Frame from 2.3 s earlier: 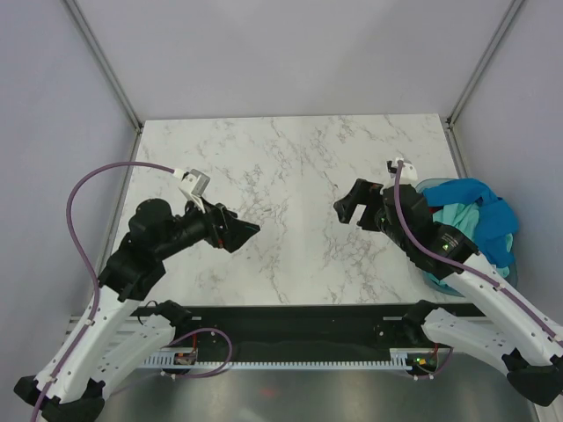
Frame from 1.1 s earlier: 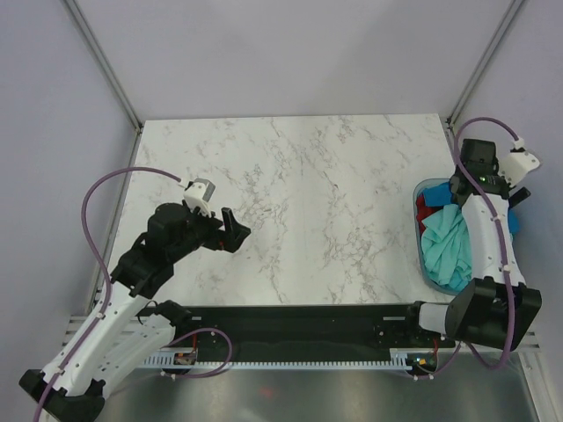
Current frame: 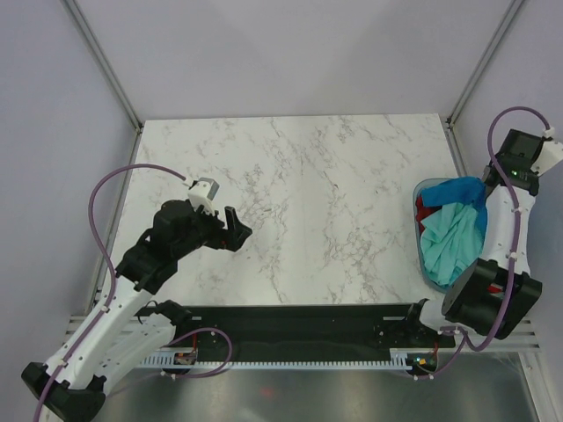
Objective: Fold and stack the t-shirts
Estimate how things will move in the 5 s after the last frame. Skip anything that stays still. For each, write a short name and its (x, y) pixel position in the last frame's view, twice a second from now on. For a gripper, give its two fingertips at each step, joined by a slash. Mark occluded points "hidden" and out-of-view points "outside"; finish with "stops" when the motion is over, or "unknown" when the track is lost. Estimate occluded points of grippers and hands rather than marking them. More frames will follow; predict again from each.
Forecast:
blue t-shirt: (477, 204) (489, 192) (505, 140) (439, 115) (347, 176) (288, 215) stops
robot's left gripper: (225, 223)/(250, 229) (222, 221)/(247, 228) (216, 218)/(242, 225) (219, 217)/(244, 222) (207, 227)/(234, 230) (217, 225)/(244, 226) (253, 205)/(275, 205) (211, 214)/(231, 208) (266, 203)/(288, 205) (279, 210)/(279, 210) (264, 155)/(264, 155)
robot's right gripper: (504, 186)/(504, 186) outside outside outside (281, 112)/(281, 112) (308, 181)/(323, 181) (361, 193)/(374, 196) (364, 208)/(376, 212) (371, 206)/(383, 212) (375, 209)/(382, 212) (381, 158)/(381, 158)

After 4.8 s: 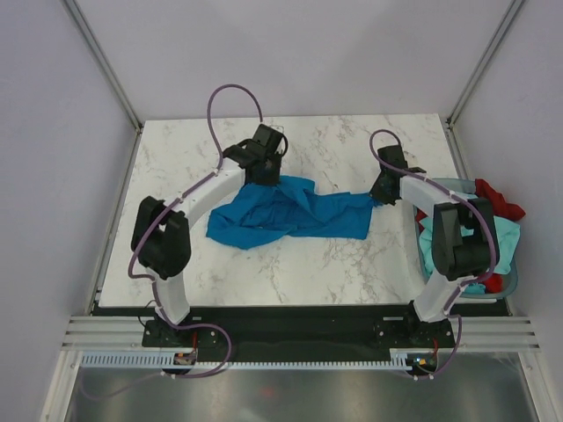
blue t-shirt: (283, 213) (289, 211) (295, 210) (296, 209) (295, 209) stops
robot's left gripper: (274, 182)/(274, 182) (231, 97)/(231, 97) (224, 238)/(234, 235) (229, 222)/(243, 218) (270, 199)/(280, 198) (274, 203)/(283, 202) (278, 202)/(281, 202) (269, 196)/(269, 196) (213, 240)/(213, 240) (189, 242)/(189, 242) (189, 240)/(189, 240)
robot's right gripper: (377, 198)/(377, 198) (410, 73)/(410, 73) (383, 217)/(383, 217) (375, 243)/(375, 243) (374, 243)/(374, 243) (373, 242)/(373, 242) (373, 242)/(373, 242) (375, 243)/(375, 243) (379, 244)/(386, 248) (380, 246)/(387, 252) (363, 227)/(369, 230)

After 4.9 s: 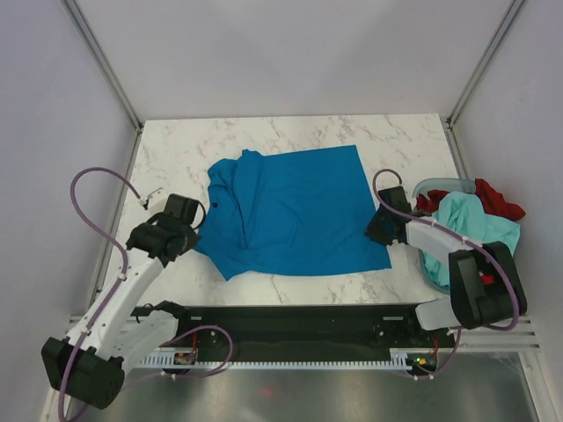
blue t-shirt: (293, 214) (287, 202) (288, 194) (288, 193) (287, 189) (286, 181) (293, 195) (311, 248) (283, 156) (265, 111) (275, 170)
robot's left gripper: (187, 240)/(187, 240) (210, 228)/(210, 228) (206, 200)/(206, 200) (204, 210)/(204, 210) (205, 209)/(205, 209) (203, 202)/(203, 202) (152, 175)/(152, 175) (142, 157)/(142, 157) (197, 81)/(197, 81) (135, 52)/(135, 52) (185, 203)/(185, 203)
robot's right gripper: (365, 234)/(371, 238) (353, 196)/(358, 199) (370, 196)/(377, 202) (376, 225)/(381, 231) (377, 223)/(381, 229) (386, 219)/(386, 219) (452, 163)/(452, 163) (448, 149)/(448, 149) (379, 87)/(379, 87) (425, 73)/(425, 73) (395, 200)/(395, 200)

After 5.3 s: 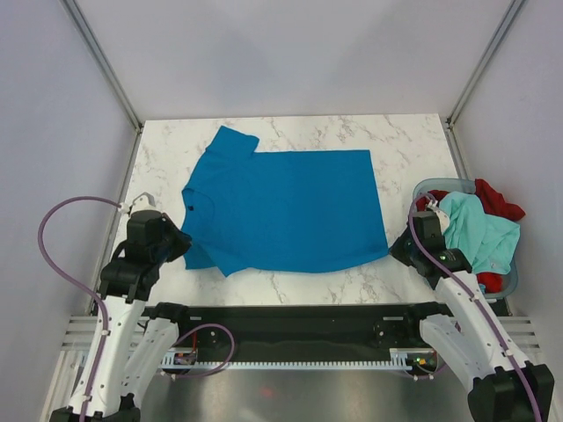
blue t-shirt: (281, 207) (280, 206) (279, 202) (278, 198) (277, 194) (276, 193) (276, 193) (275, 193) (277, 194) (281, 197) (283, 199)
robot's left gripper: (188, 236)/(188, 236) (186, 237)/(186, 237) (188, 204)/(188, 204) (193, 193)/(193, 193) (195, 187)/(195, 187) (190, 190)/(190, 190) (189, 189)/(189, 189) (183, 185)/(192, 182) (202, 224)/(212, 218) (182, 237)/(192, 229) (183, 244)/(191, 238)
robot's right gripper: (390, 249)/(390, 249) (389, 248)/(389, 248) (383, 220)/(383, 220) (383, 216)/(383, 216) (382, 210)/(382, 210) (381, 205)/(381, 205) (379, 202)/(379, 202) (376, 200)/(380, 201) (378, 229)/(380, 229) (385, 245)/(387, 246) (388, 246)/(390, 247)

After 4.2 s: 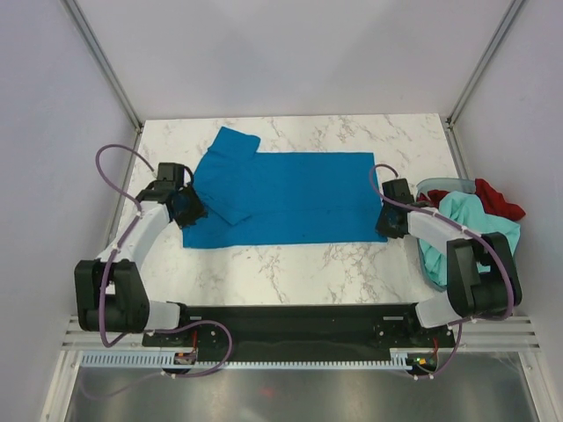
robot's left gripper: (195, 222)/(205, 216) (183, 241)/(192, 233) (182, 245)/(189, 239) (175, 219)/(183, 212) (216, 213)/(224, 206) (226, 218)/(234, 211) (228, 219)/(234, 213) (228, 220)/(232, 216) (230, 222)/(231, 220) (234, 209)/(234, 209) (246, 192)/(246, 192)
robot's right gripper: (381, 233)/(383, 234) (385, 246)/(387, 247) (390, 246)/(393, 247) (390, 245)/(393, 246) (380, 229)/(383, 230) stops

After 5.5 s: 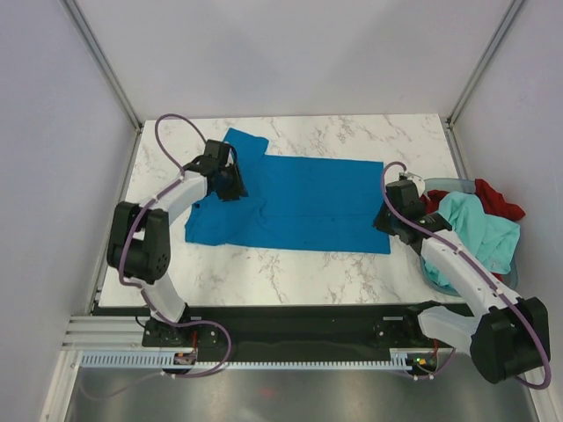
blue t-shirt: (284, 200) (284, 200) (284, 200) (284, 200) (284, 200) (284, 204) (276, 211) stops
robot's left gripper: (239, 197)/(247, 195) (202, 231)/(208, 228) (191, 233)/(197, 231) (196, 199)/(205, 194) (213, 225)/(213, 225) (208, 232)/(208, 232) (192, 227)/(197, 223) (208, 137)/(222, 131) (215, 140)/(227, 136) (223, 142)/(229, 141) (228, 142)/(231, 141)
robot's right gripper: (374, 221)/(377, 222) (373, 243)/(376, 244) (378, 252)/(380, 253) (371, 233)/(375, 235) (367, 235)/(369, 236) (372, 250)/(373, 250) (367, 224)/(375, 227) (360, 172)/(379, 176) (374, 164)/(385, 166) (370, 173)/(380, 175) (369, 178)/(379, 178)

